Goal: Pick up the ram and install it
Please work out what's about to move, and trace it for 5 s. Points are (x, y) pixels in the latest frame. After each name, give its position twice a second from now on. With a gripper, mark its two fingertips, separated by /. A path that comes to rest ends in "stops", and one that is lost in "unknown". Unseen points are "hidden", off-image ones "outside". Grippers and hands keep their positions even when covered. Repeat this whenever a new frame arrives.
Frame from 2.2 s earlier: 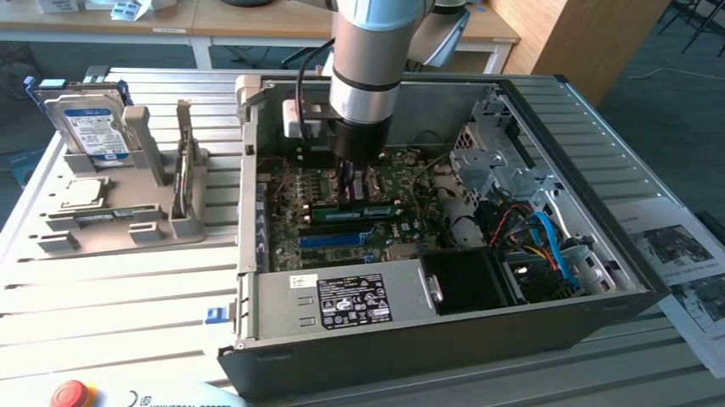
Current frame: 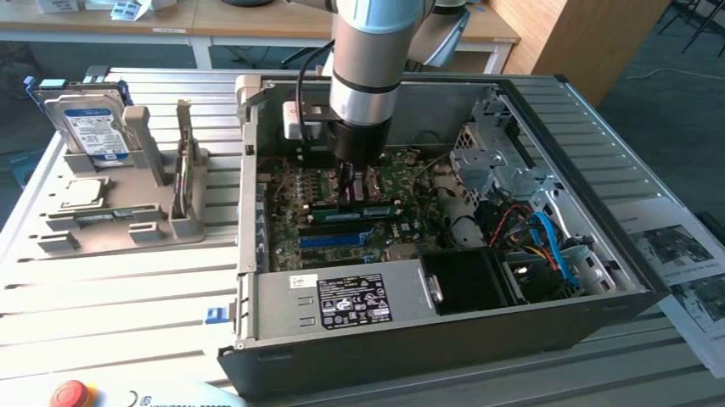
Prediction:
gripper: (343, 211)/(343, 211) (343, 208)/(343, 208) (343, 204)/(343, 204) (344, 199)/(344, 199) (345, 194)/(345, 195) (345, 190)/(345, 190) (346, 186)/(346, 186) (346, 181)/(346, 181) (347, 176)/(347, 176) (348, 171)/(348, 171) (348, 166)/(348, 166)

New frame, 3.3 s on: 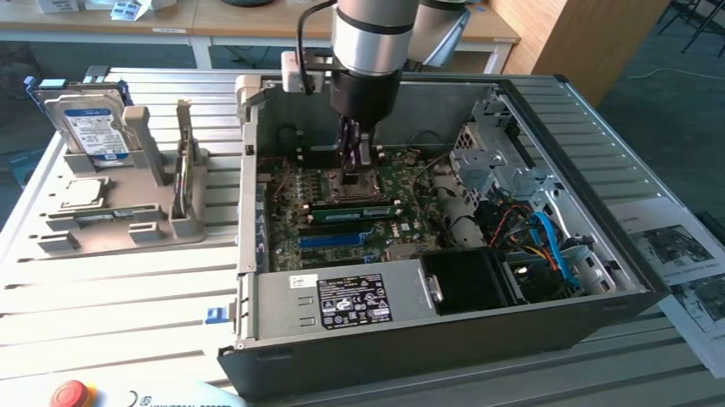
gripper: (346, 183)/(346, 183) (347, 178)/(347, 179) (347, 173)/(347, 173) (348, 168)/(348, 168) (349, 164)/(349, 164) (349, 161)/(349, 161) (349, 161)/(349, 161) (350, 161)/(350, 161) stops

